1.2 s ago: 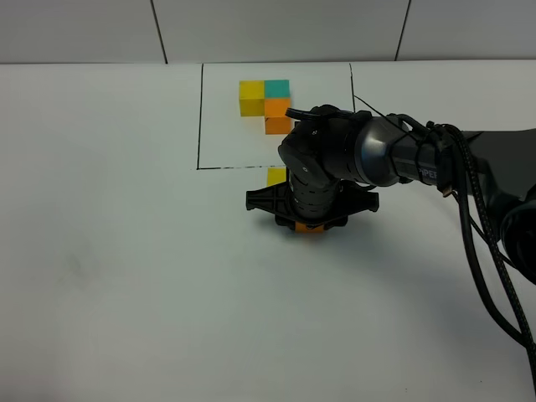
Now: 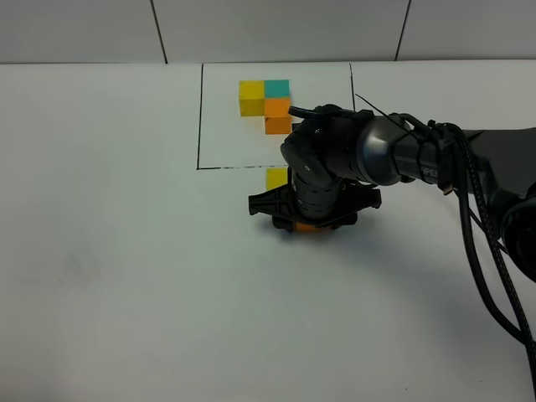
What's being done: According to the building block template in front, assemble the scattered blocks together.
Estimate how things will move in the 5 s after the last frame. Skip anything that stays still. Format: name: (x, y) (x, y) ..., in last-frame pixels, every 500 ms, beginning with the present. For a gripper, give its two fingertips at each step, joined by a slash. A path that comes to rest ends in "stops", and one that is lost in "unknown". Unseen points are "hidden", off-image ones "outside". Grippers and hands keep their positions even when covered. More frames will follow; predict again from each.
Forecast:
black robot gripper: (290, 229)/(334, 226) (297, 207)/(373, 194) (428, 179)/(509, 173) (507, 216)/(534, 212) outside outside outside outside outside outside outside

